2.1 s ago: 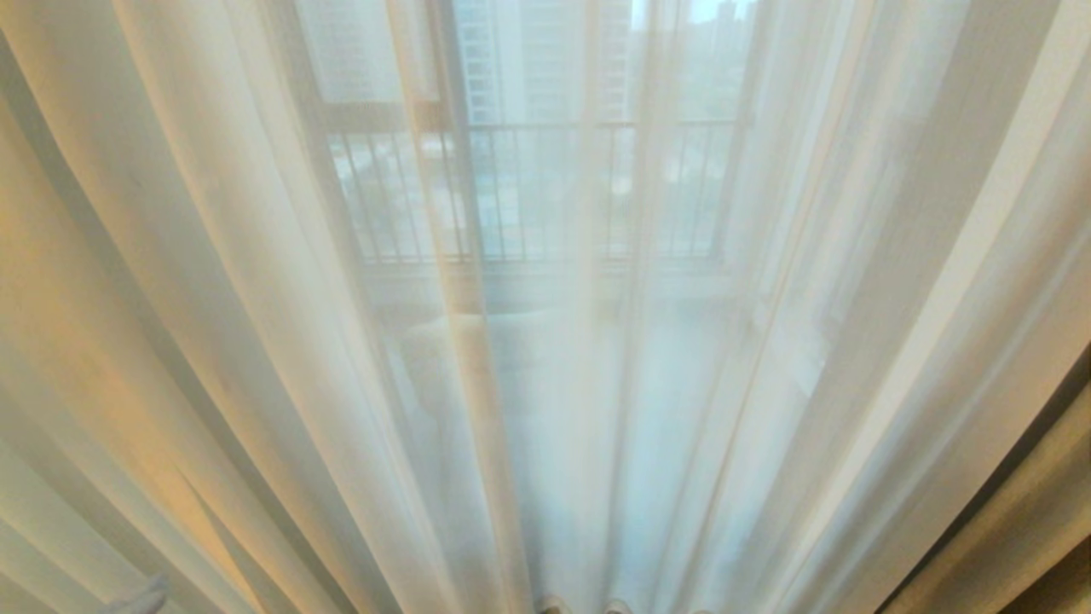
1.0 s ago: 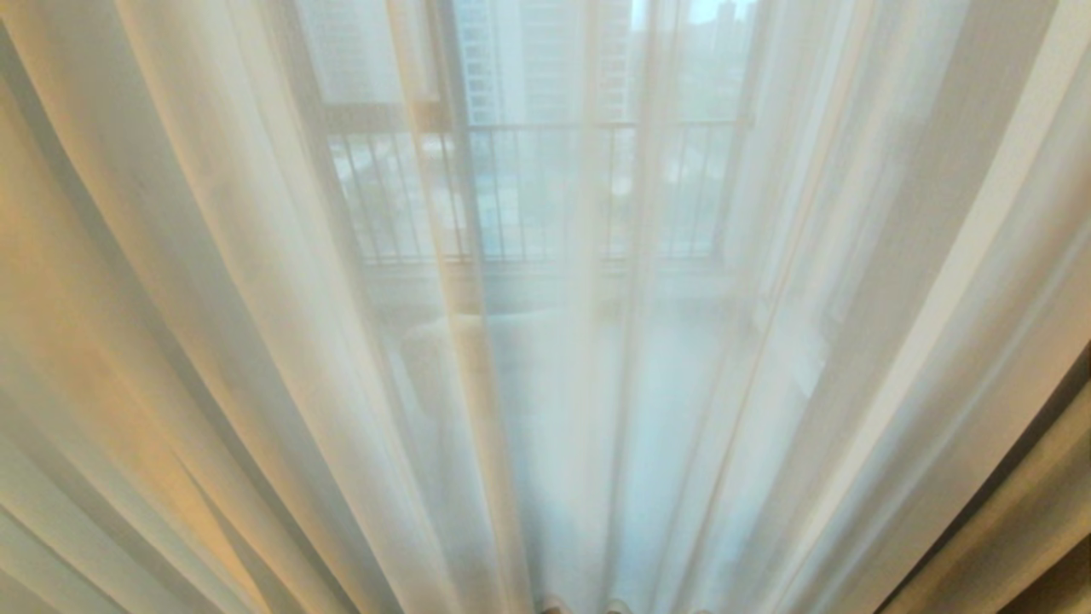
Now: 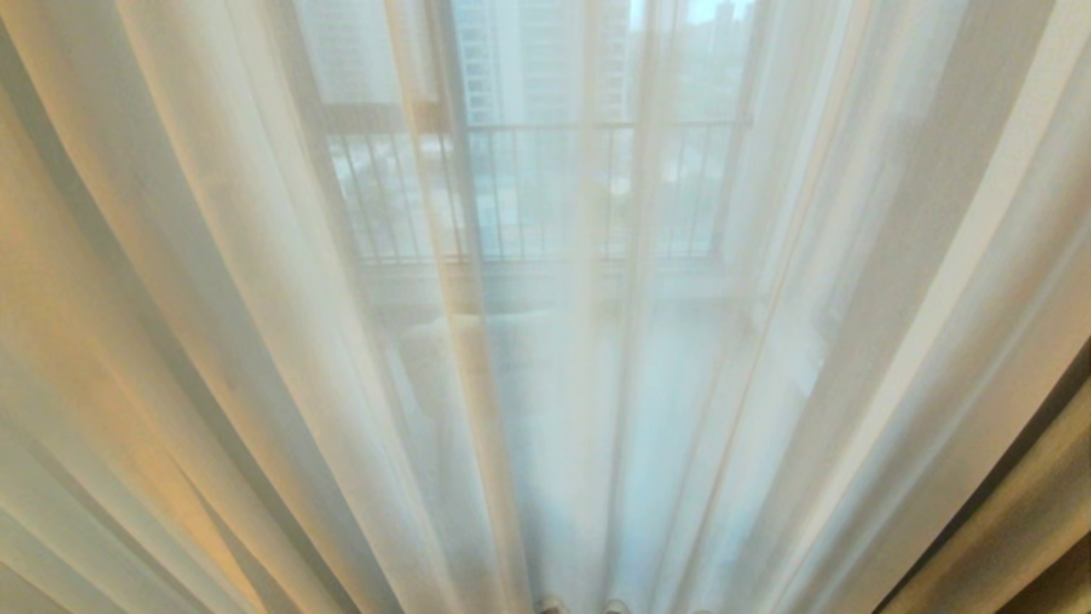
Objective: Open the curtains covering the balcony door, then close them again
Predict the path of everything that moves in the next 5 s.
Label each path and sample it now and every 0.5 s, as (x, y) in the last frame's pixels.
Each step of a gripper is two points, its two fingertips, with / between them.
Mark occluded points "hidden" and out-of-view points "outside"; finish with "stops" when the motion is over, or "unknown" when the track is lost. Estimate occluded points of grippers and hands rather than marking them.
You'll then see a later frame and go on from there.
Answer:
beige blackout curtain: (1018, 529) (1005, 500) (987, 444) (978, 392) (973, 382) stops

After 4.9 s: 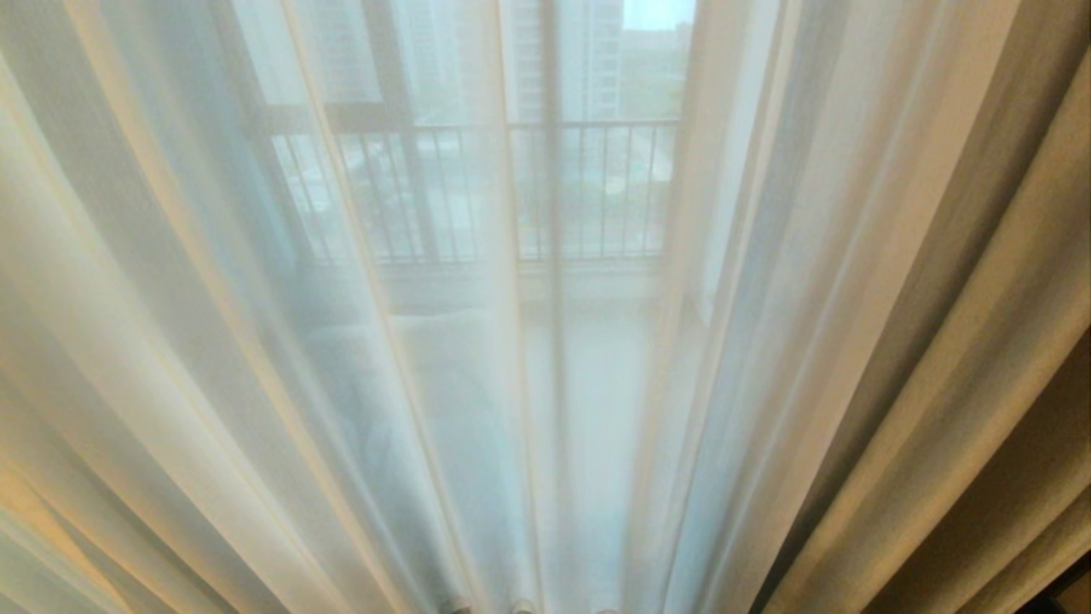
beige blackout curtain: (973, 382) (973, 382) (973, 382) (973, 382) (973, 382) (973, 382) (972, 382) (972, 379) (964, 371) (937, 343) (904, 328)
robot's right gripper: outside outside outside outside outside (1088, 1)/outside outside outside outside outside outside

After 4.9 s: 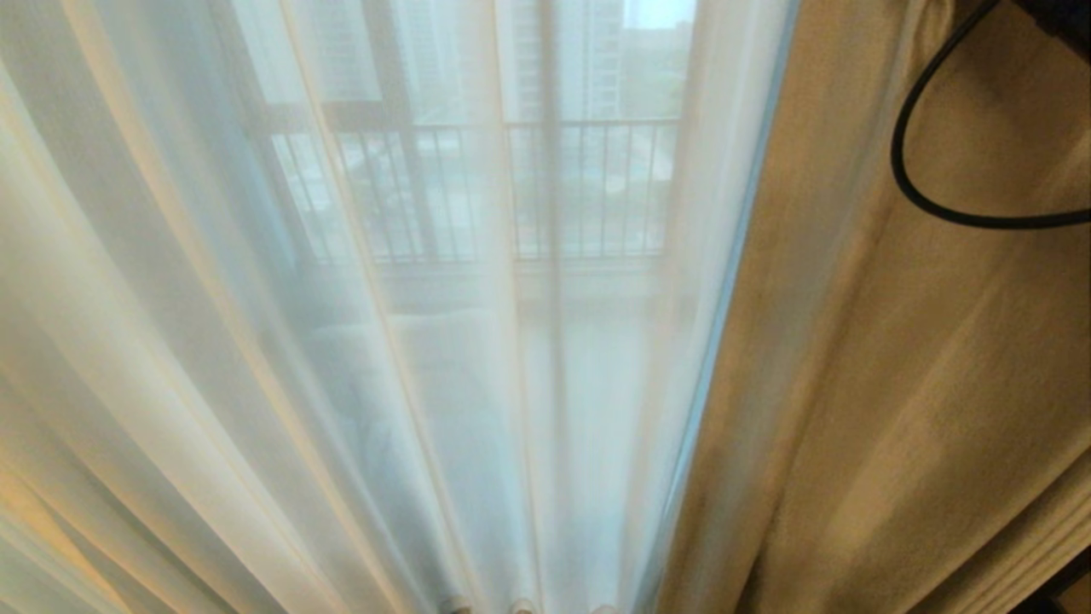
beige blackout curtain: (909, 329) (870, 318) (842, 314) (825, 311) (820, 310) (818, 309) (821, 310) (852, 315) (861, 312) (821, 306) (764, 297)
robot's right gripper: outside outside outside outside outside outside outside outside outside outside (987, 72)/(1066, 33)

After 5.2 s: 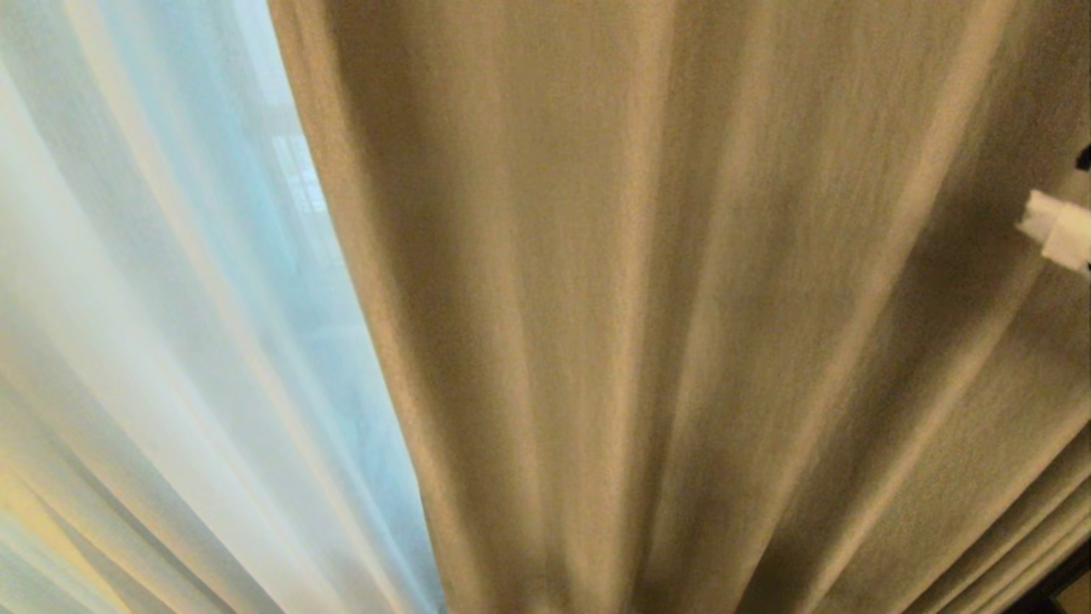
beige blackout curtain: (730, 292) (698, 288) (659, 284) (613, 286) (587, 289) (572, 294) (560, 300) stops
beige blackout curtain: hidden hidden hidden hidden hidden hidden hidden (33, 581) (40, 575) (48, 568) (56, 559)
robot's right gripper: (1044, 169)/outside outside outside outside outside outside outside stops

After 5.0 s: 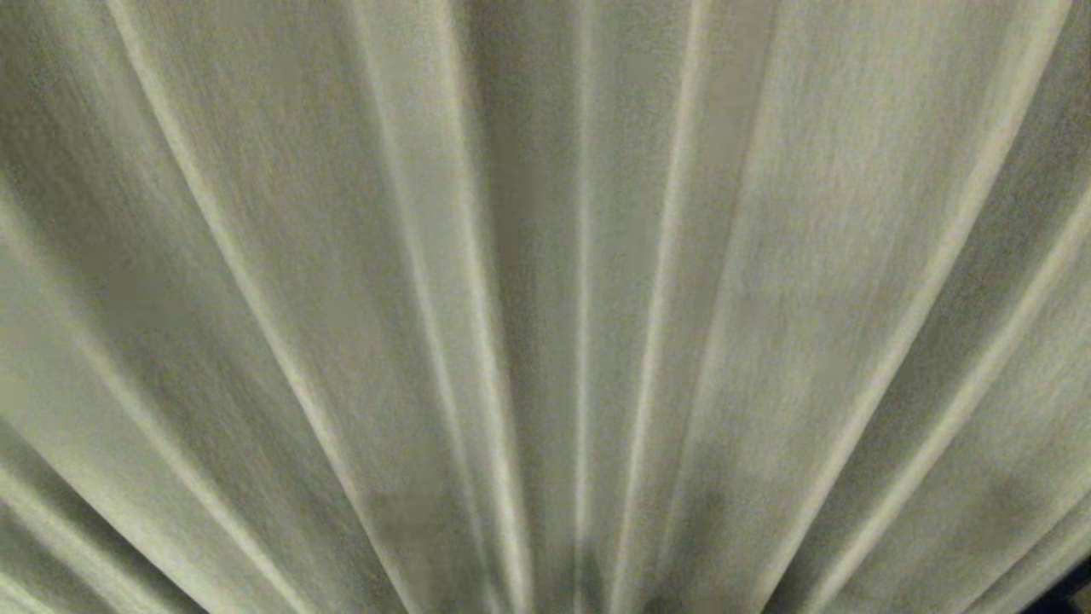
beige blackout curtain: (559, 300) (568, 296) (597, 288) (657, 286) (694, 290) (716, 292) (752, 296) (789, 300) (817, 305) stops
beige blackout curtain: (56, 559) (70, 538) (92, 501) (115, 443) (136, 384) (164, 345) (200, 330) (239, 317) (268, 310) stops

